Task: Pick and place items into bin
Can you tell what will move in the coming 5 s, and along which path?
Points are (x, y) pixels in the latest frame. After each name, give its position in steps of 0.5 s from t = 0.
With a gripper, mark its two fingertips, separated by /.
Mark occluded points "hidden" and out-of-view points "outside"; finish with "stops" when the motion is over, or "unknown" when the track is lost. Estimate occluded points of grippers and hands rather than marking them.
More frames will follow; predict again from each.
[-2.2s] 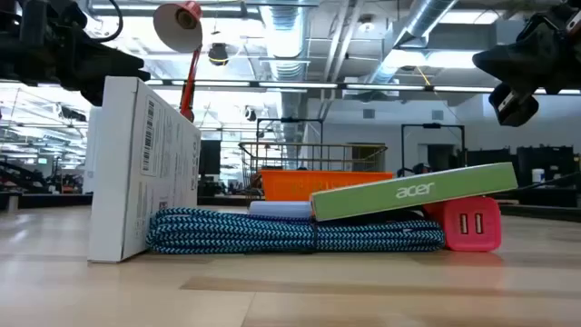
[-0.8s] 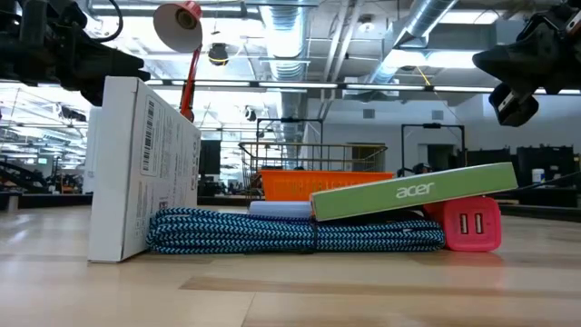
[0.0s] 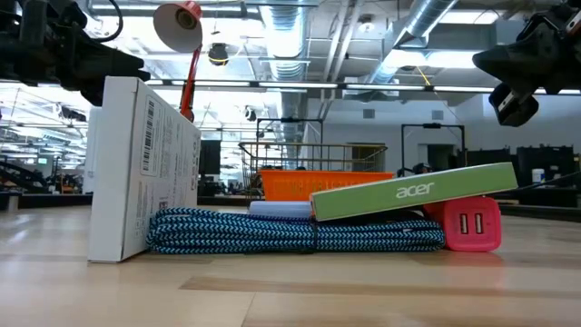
robot's left gripper: (149, 77)/(144, 67) (149, 77)/(144, 67) (149, 77)/(144, 67) (150, 73)/(144, 62) (130, 2)/outside outside outside outside (212, 30)/(170, 40) (180, 58)/(134, 67) (204, 41)/(160, 56)

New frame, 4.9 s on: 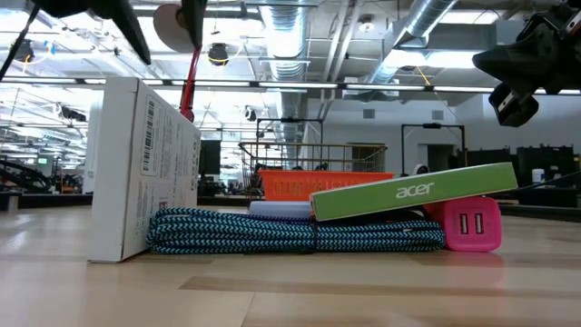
robot's left gripper: (197, 47)/(154, 61) (206, 53)/(160, 69) (207, 64)/(159, 75) (211, 78)/(161, 88) (203, 81)/(153, 89) (200, 80)/(150, 88) (198, 85)/(148, 93) (197, 99)/(146, 105) (198, 102)/(146, 109) (191, 115)/(139, 121) (192, 126)/(139, 130)

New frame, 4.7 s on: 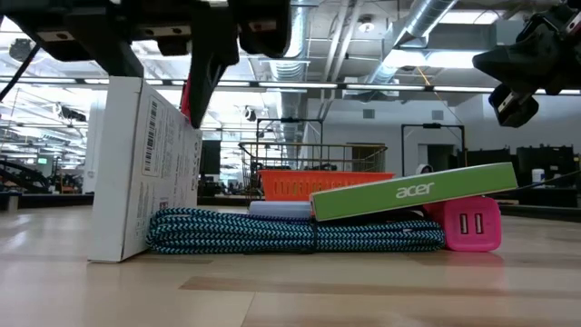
white product box: (146, 169) (146, 169) (146, 169) (144, 169) (143, 169) (143, 163) (144, 144) (201, 94) (296, 59) (325, 73) (329, 90)
robot's left gripper: (190, 126)/(138, 130) (191, 125)/(139, 130) (192, 124)/(141, 128) (187, 137)/(134, 141) (181, 141)/(139, 145) (164, 143)/(153, 143) (155, 128)/(145, 128) (188, 63)/(177, 63) (316, 39)/(312, 39) (321, 62)/(320, 61) (316, 81)/(315, 80)

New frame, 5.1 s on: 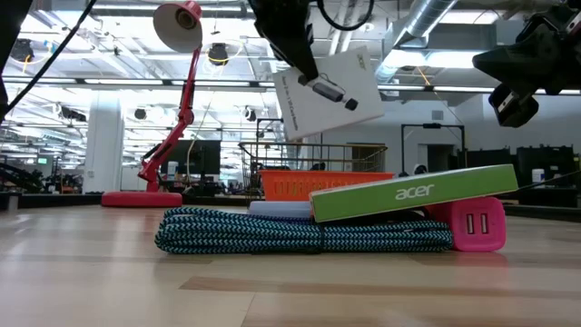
white product box: (329, 94) (325, 125) (326, 159) hidden hidden hidden hidden hidden hidden hidden hidden
robot's left gripper: (316, 80)/(316, 79) (315, 111)/(314, 110) (315, 110)/(314, 108) (315, 111)/(314, 107) (330, 54)/(329, 42) outside outside (178, 8)/outside (186, 27)/(184, 17) stops
robot's right gripper: (474, 64)/(474, 64) (474, 65)/(474, 65) (474, 65)/(474, 65) (474, 64)/(474, 64) (474, 64)/(474, 64) (474, 64)/(474, 64) (474, 65)/(474, 65) (474, 65)/(474, 65) (470, 67)/(470, 67) (458, 72)/(458, 72) (469, 67)/(469, 67)

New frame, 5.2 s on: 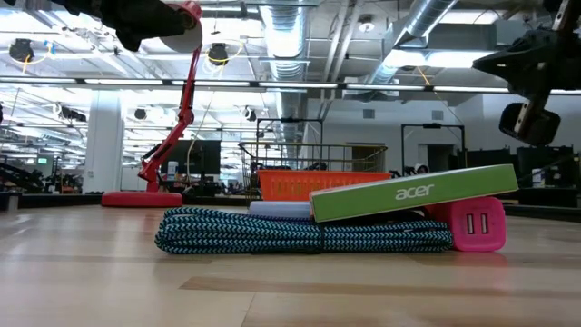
robot's right gripper: (475, 68)/(475, 68) (494, 110)/(494, 110) (528, 156)/(528, 156) (566, 178)/(567, 180) (543, 137)/(558, 177) (521, 144)/(549, 198) (511, 140)/(543, 202) (504, 134)/(534, 197) (499, 127)/(530, 191) (510, 130)/(542, 195) (497, 137)/(529, 208)

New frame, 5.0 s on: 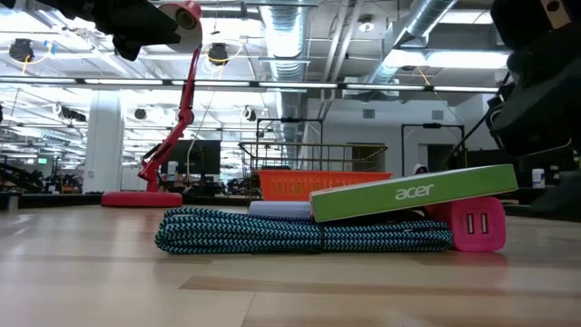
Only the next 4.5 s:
green-sided Acer box: (414, 193) (414, 193) (414, 193) (414, 193) (414, 192) (410, 189) (406, 186) (402, 183) (404, 180) (416, 165)
robot's right gripper: (497, 137)/(529, 208) (491, 140)/(522, 210) (479, 145)/(510, 213) (461, 152)/(491, 216) (459, 157)/(487, 215) (463, 164)/(477, 195) (465, 169)/(474, 189) (464, 170)/(471, 187) (469, 166)/(474, 181) (484, 151)/(487, 163)

